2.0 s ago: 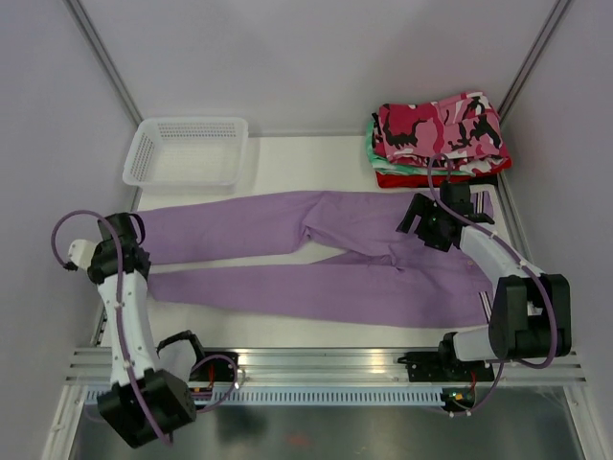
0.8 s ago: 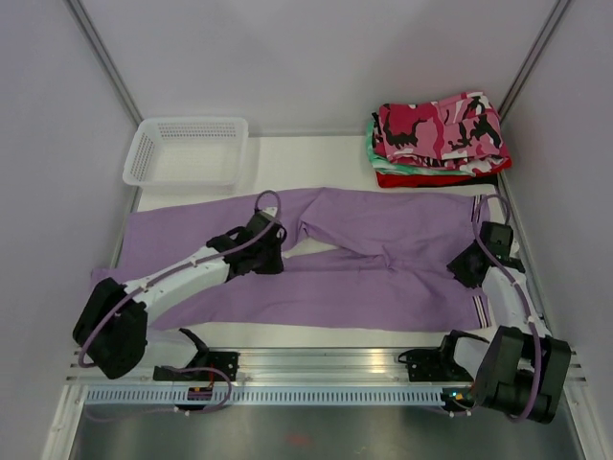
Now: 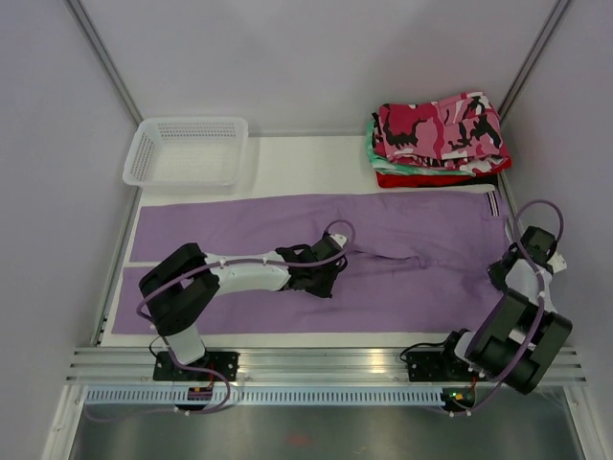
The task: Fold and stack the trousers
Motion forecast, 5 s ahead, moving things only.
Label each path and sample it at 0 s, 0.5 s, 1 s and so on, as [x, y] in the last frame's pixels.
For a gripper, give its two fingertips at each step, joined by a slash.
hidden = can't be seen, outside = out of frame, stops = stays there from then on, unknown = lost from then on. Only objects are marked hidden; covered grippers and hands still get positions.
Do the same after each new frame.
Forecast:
robot's left gripper: [330, 292]/[330, 292] [247, 217]/[272, 209] [186, 247]/[197, 234] [178, 244]/[178, 244] [155, 244]/[172, 220] [156, 290]/[169, 257] [156, 333]/[152, 303] [147, 340]/[139, 310] [143, 328]/[141, 314] [147, 320]/[147, 320] [150, 316]/[150, 316]
robot's right gripper: [493, 280]/[493, 280] [449, 207]/[470, 225] [429, 218]/[454, 235] [431, 218]/[455, 236] [436, 214]/[462, 232] [447, 201]/[471, 223] [409, 205]/[431, 224] [410, 205]/[432, 223] [417, 205]/[441, 225] [471, 235]/[486, 265] [502, 290]/[508, 322]

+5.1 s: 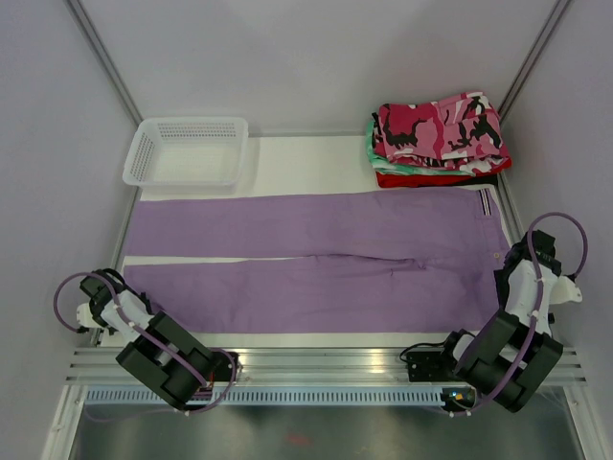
purple trousers: [312, 264] [312, 264] [317, 261] [321, 238] [323, 229] [324, 226] [322, 226] [320, 226] [318, 226] [318, 226] [318, 237]
robot's left gripper: [150, 315]/[150, 315] [150, 316]/[150, 316] [146, 310]/[146, 310] [129, 290]/[129, 290] [123, 236]/[123, 236] [127, 226]/[127, 226] [137, 229]/[137, 229] [115, 218]/[130, 193] [218, 199]/[218, 199] [231, 241]/[231, 241] [231, 252]/[231, 252]
robot's right gripper: [501, 292]/[507, 325] [494, 307]/[499, 337] [495, 313]/[495, 313] [498, 271]/[498, 271] [492, 211]/[492, 211] [472, 202]/[472, 202] [465, 201]/[465, 201] [472, 169]/[492, 183] [427, 213]/[427, 213] [422, 226]/[422, 226] [431, 240]/[431, 240]

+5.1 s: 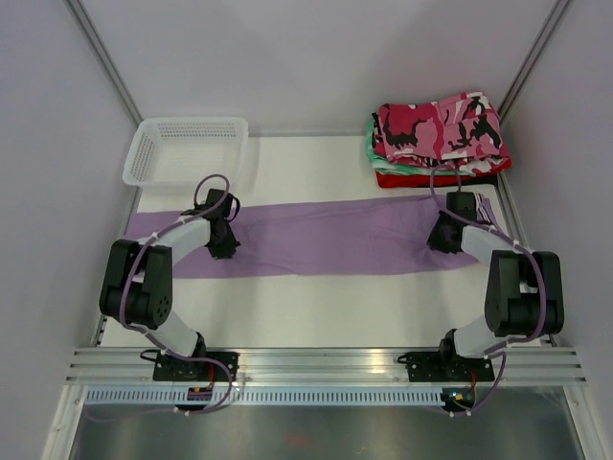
robot's left gripper: [230, 255]/[230, 255] [196, 251]/[223, 235] [143, 256]/[154, 230] [144, 248]/[150, 230] [149, 243]/[151, 237] [145, 231]/[145, 231] [139, 215]/[139, 215] [147, 213]/[147, 213] stops
robot's right gripper: [433, 245]/[433, 245] [432, 234]/[432, 234] [396, 216]/[404, 218] [393, 220]/[401, 222] [395, 217]/[404, 220] [404, 214]/[413, 216] [402, 215]/[411, 217] [404, 215]/[412, 217] [360, 223]/[377, 218] [327, 227]/[336, 212] [328, 224]/[334, 212]

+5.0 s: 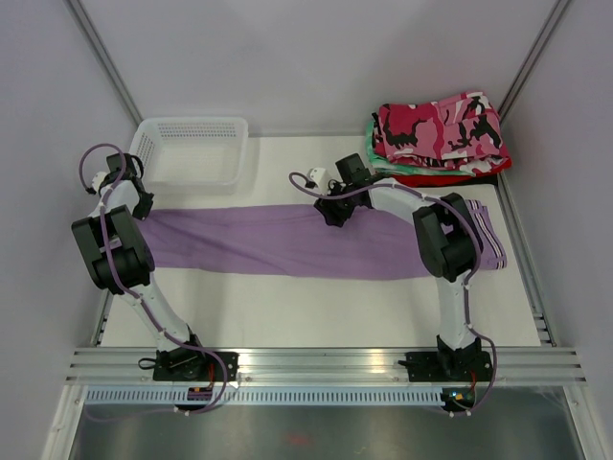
robot's left gripper: [146, 215]/[146, 215] [147, 215]/[147, 215] [147, 214]/[147, 214] [149, 215]/[155, 206] [123, 230]/[141, 201] [140, 281]/[148, 254] [132, 267]/[139, 249] [134, 256]/[134, 256] [120, 270]/[134, 246] [121, 267]/[137, 247] [130, 257]/[134, 252]
robot's right gripper: [328, 224]/[334, 211] [333, 219]/[333, 219] [336, 202]/[336, 202] [334, 208]/[337, 204] [321, 202]/[336, 188] [320, 231]/[335, 219] [320, 226]/[336, 215] [321, 228]/[337, 219] [322, 231]/[339, 222] stops

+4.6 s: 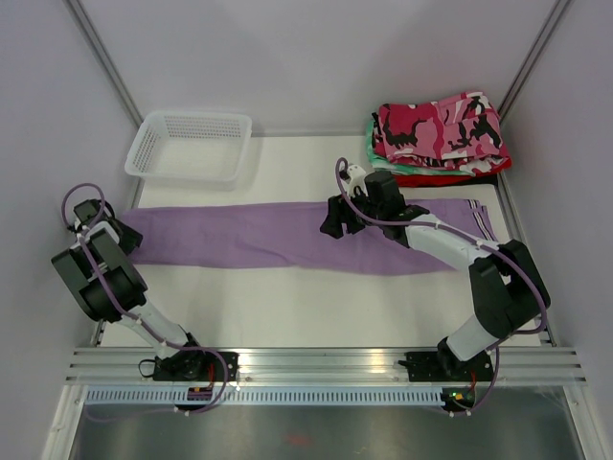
purple trousers: [323, 237] [323, 237] [328, 236] [340, 233] [361, 237] [366, 237] stops
robot's left gripper: [122, 267]/[137, 246] [131, 256]/[134, 253] [137, 236]/[137, 236] [198, 193]/[198, 193] [287, 221]/[287, 221] [313, 222]/[313, 222] [308, 246]/[335, 251] [299, 226]/[329, 227] [312, 248]/[334, 254] [326, 252]/[340, 257] [334, 250]/[334, 250]
robot's right gripper: [321, 229]/[338, 220] [325, 231]/[343, 222] [322, 228]/[340, 220] [331, 214]/[355, 215] [375, 205]/[402, 215] [370, 220]/[395, 231] [357, 216]/[376, 232] [340, 225]/[360, 237] [341, 221]/[349, 225] [348, 228]/[349, 228] [348, 220]/[348, 220]

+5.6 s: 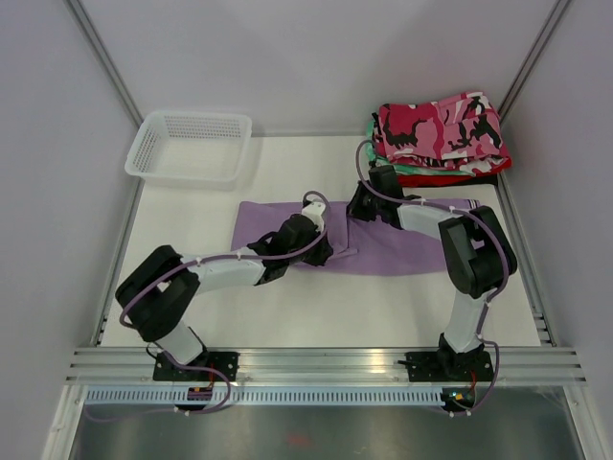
purple trousers: [369, 237] [369, 237] [369, 237] [369, 238] [361, 237] [314, 224] [330, 233] [344, 231] stops
robot's left gripper: [333, 251]/[333, 251] [298, 236]/[326, 239] [218, 242]/[243, 228] [231, 247]/[250, 237] [236, 233]/[236, 233] [192, 173]/[192, 173] [301, 182]/[301, 182] [379, 215]/[379, 215] [368, 223]/[400, 228] [259, 236]/[287, 228] [264, 253]/[292, 247]
robot's right gripper: [344, 212]/[344, 212] [360, 200]/[381, 205] [335, 244]/[343, 244] [341, 263]/[347, 263] [363, 201]/[393, 205] [403, 221]/[432, 232] [411, 229]/[437, 244] [430, 223]/[453, 242] [423, 224]/[446, 241] [378, 225]/[397, 234] [390, 245]/[390, 245]

